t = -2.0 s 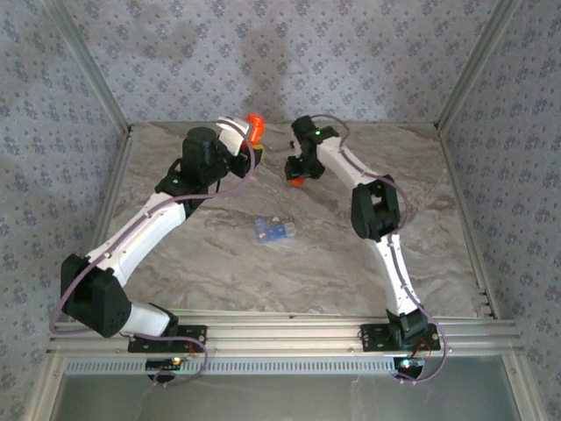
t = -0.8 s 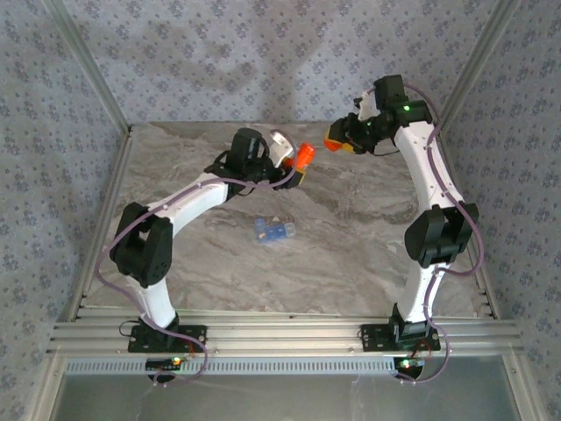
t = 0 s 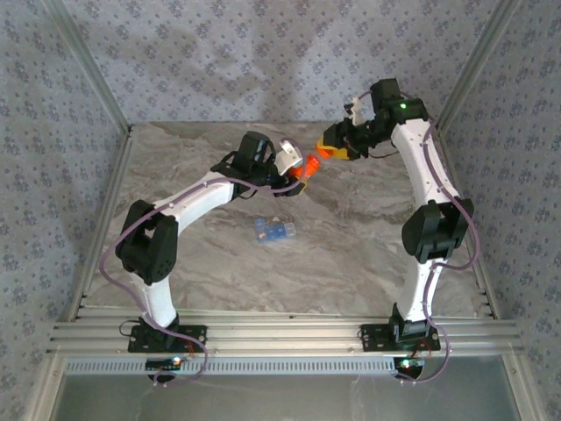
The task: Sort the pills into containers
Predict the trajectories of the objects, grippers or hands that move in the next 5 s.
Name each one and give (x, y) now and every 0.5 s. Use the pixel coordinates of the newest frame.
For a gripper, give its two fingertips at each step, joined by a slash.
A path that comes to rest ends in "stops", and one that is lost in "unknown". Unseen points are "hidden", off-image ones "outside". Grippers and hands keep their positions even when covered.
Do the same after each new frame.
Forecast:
orange pill bottle: (305, 170) (305, 170) (305, 169) (302, 171) (297, 174) (294, 172) (297, 167) (301, 162) (303, 157) (296, 146) (293, 133)
orange bottle cap: (325, 152) (321, 155) (317, 157) (314, 160) (309, 164) (305, 163) (307, 157) (311, 151) (313, 144) (304, 132) (300, 119)
robot's left gripper: (298, 172)/(305, 184) (298, 171)/(305, 183) (298, 170)/(305, 182) (296, 171)/(302, 183) (287, 177)/(295, 190) (285, 172)/(294, 184) (288, 167)/(297, 179) (292, 162)/(301, 174) (298, 155)/(307, 167) (288, 149)/(298, 160) (287, 139)/(296, 148)
robot's right gripper: (320, 147)/(329, 153) (316, 154)/(324, 161) (313, 155)/(321, 161) (311, 156)/(317, 163) (301, 163)/(309, 171) (300, 156)/(307, 166) (301, 150)/(310, 161) (301, 141)/(312, 156) (304, 136)/(316, 155) (335, 109)/(341, 131) (329, 104)/(337, 119)

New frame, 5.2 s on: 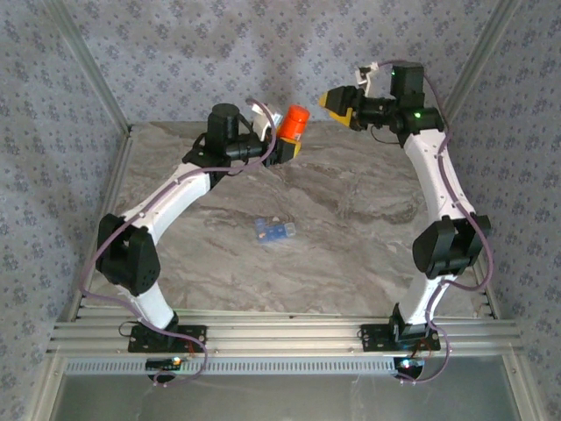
orange pill bottle: (291, 128) (293, 132) (296, 136) (298, 140) (298, 138) (299, 136) (300, 133) (303, 132) (303, 135) stops
orange bottle cap: (298, 114) (301, 118) (303, 122) (306, 125) (306, 124) (305, 122) (306, 119) (310, 118) (311, 121) (310, 124) (307, 125)
robot's left gripper: (290, 135)/(299, 144) (295, 143)/(302, 151) (297, 145)/(304, 154) (297, 147)/(304, 155) (291, 143)/(301, 153) (293, 135)/(304, 145) (294, 140)/(304, 149) (300, 139)/(308, 148) (301, 141)/(309, 151) (300, 144)/(308, 153) (294, 145)/(304, 154)
robot's right gripper: (319, 103)/(329, 114) (304, 108)/(316, 116) (299, 116)/(309, 123) (300, 119)/(307, 124) (297, 118)/(307, 125) (299, 106)/(312, 123) (328, 89)/(338, 109) (314, 100)/(328, 110) (306, 113)/(319, 120) (307, 119)/(315, 123) (302, 120)/(312, 128)

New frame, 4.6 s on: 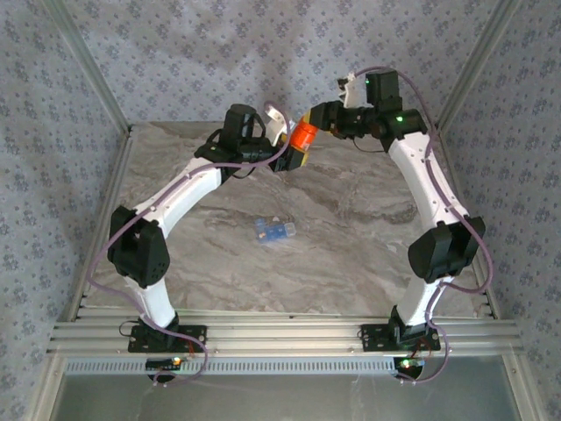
orange pill bottle: (302, 138) (301, 139) (295, 132) (300, 133) (304, 133) (303, 134) (301, 138) (299, 136) (299, 126) (301, 127) (301, 133)
orange bottle cap: (309, 125) (307, 125) (300, 118) (306, 119) (311, 119) (310, 121) (307, 124) (304, 122) (305, 113) (308, 114) (309, 120)
robot's left gripper: (298, 145)/(307, 154) (294, 143)/(304, 153) (290, 138)/(301, 147) (301, 134)/(309, 142) (303, 141)/(310, 148) (303, 142)/(310, 149) (296, 147)/(305, 154) (295, 142)/(305, 150) (293, 138)/(302, 147) (300, 141)/(306, 149) (300, 145)/(306, 152)
robot's right gripper: (305, 121)/(314, 125) (303, 118)/(314, 127) (328, 89)/(340, 106) (322, 99)/(333, 108) (309, 109)/(320, 117) (307, 115)/(314, 120) (301, 122)/(311, 129) (301, 115)/(315, 129) (337, 98)/(350, 114) (314, 100)/(325, 109) (304, 111)/(315, 117)

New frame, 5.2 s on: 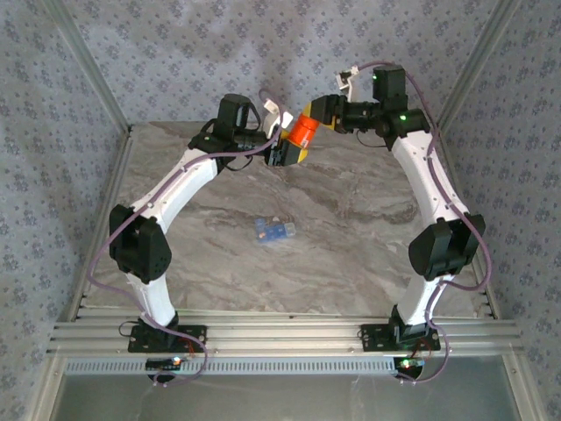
orange pill bottle: (302, 133) (301, 138) (300, 138) (301, 131) (302, 134) (304, 139) (305, 145) (304, 140) stops
robot's right gripper: (304, 112)/(314, 118) (304, 119)/(310, 123) (304, 119)/(313, 127) (328, 98)/(340, 113) (308, 102)/(320, 111) (306, 112)/(313, 117) (307, 125)/(316, 133) (313, 113)/(325, 129) (325, 102)/(339, 114) (308, 114)/(322, 121) (307, 116)/(315, 120)

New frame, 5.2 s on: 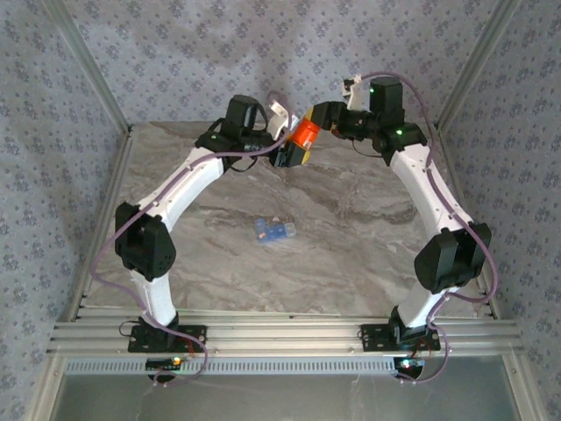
orange pill bottle: (303, 137) (300, 134) (297, 131) (302, 134) (302, 138) (299, 140) (297, 150) (291, 136) (293, 138) (296, 141) (296, 142)
orange bottle cap: (311, 124) (307, 120) (302, 117) (310, 121) (309, 125) (307, 127) (305, 136) (298, 123) (300, 125) (303, 129) (303, 130)
robot's left gripper: (301, 146)/(309, 154) (301, 144)/(312, 155) (293, 137)/(302, 146) (299, 145)/(306, 153) (300, 147)/(306, 155) (296, 149)/(303, 157) (289, 150)/(299, 160) (285, 142)/(296, 151) (293, 144)/(300, 152) (293, 153)/(300, 161) (293, 152)/(300, 160)
robot's right gripper: (307, 116)/(315, 121) (309, 118)/(321, 131) (335, 95)/(346, 113) (309, 108)/(323, 114) (303, 119)/(314, 124) (303, 123)/(311, 128) (300, 126)/(311, 136) (335, 102)/(347, 119) (315, 112)/(327, 120) (299, 119)/(311, 125) (299, 124)/(309, 129)

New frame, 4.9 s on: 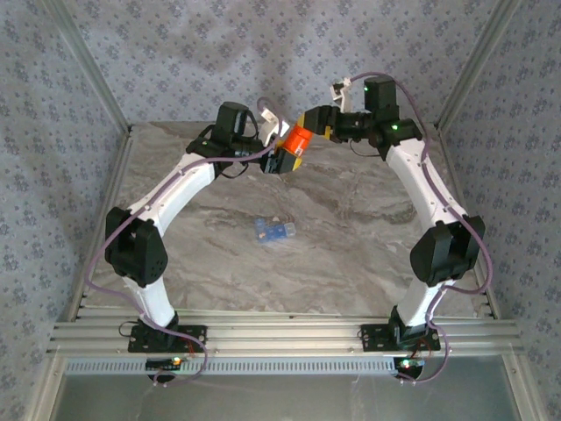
orange pill bottle: (296, 142) (296, 141) (296, 149) (294, 139) (292, 128) (292, 131) (293, 134) (293, 139) (295, 139) (295, 136) (295, 132)
orange bottle cap: (303, 130) (303, 129) (305, 136) (302, 126) (299, 116) (300, 118) (301, 121) (299, 125) (300, 125) (301, 122) (302, 119)
robot's left gripper: (293, 153)/(300, 161) (293, 152)/(300, 159) (288, 153)/(298, 162) (279, 137)/(290, 145) (289, 138)/(297, 146) (292, 142)/(300, 150) (292, 143)/(300, 150) (288, 147)/(297, 155) (287, 143)/(298, 151) (285, 136)/(295, 143) (292, 138)/(300, 145)
robot's right gripper: (299, 123)/(310, 128) (299, 126)/(306, 130) (298, 130)/(307, 138) (308, 110)/(320, 126) (306, 100)/(319, 109) (296, 110)/(308, 116) (295, 117)/(304, 121) (292, 123)/(301, 129) (295, 117)/(308, 131) (314, 89)/(325, 104) (298, 106)/(309, 115)

